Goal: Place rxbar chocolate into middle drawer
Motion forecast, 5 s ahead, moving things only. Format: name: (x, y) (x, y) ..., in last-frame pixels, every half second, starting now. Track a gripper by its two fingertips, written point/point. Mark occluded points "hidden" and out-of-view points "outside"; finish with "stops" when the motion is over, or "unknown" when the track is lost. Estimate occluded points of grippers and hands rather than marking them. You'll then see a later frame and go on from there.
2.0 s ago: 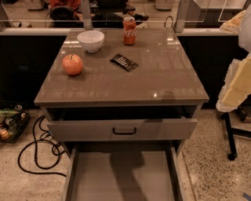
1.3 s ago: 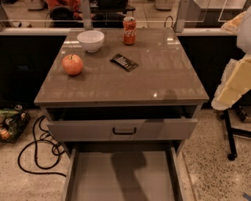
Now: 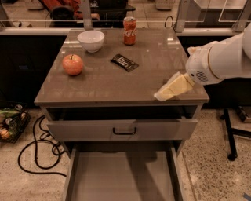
robot gripper with cream fingers: (156, 96)/(188, 50) (152, 76)/(186, 38) (148, 69)/(180, 36) (140, 68)/(170, 40) (126, 66)/(152, 43) (117, 66)/(143, 44) (113, 69)/(140, 48) (114, 72)/(140, 52) (113, 71)/(139, 53) (117, 63)/(130, 55) (120, 61)/(128, 55)

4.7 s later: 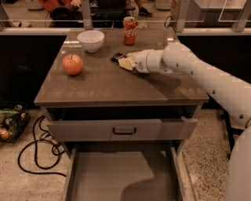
black rxbar chocolate bar: (124, 61) (124, 61) (127, 58) (131, 56) (139, 56) (148, 63) (162, 83) (170, 101) (175, 113) (175, 127) (167, 145)
robot gripper with cream fingers: (120, 61)/(128, 55) (120, 61)/(128, 55) (122, 59)/(130, 52) (127, 57)/(135, 50) (134, 58)/(142, 49) (144, 66)/(151, 55) (158, 87)/(165, 75) (166, 106)/(172, 93) (171, 120)/(177, 106) (172, 135)/(177, 120) (163, 153)/(168, 138)

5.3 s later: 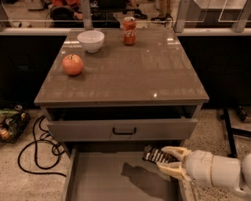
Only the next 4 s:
black rxbar chocolate bar: (161, 157) (150, 171) (144, 177) (140, 171) (135, 166) (129, 168) (124, 171) stops
robot gripper with cream fingers: (158, 164)/(162, 149) (147, 179)/(151, 163) (140, 183)/(145, 168) (137, 177)/(141, 164) (131, 171)/(135, 159) (125, 172)/(129, 161) (121, 175)/(125, 164) stops

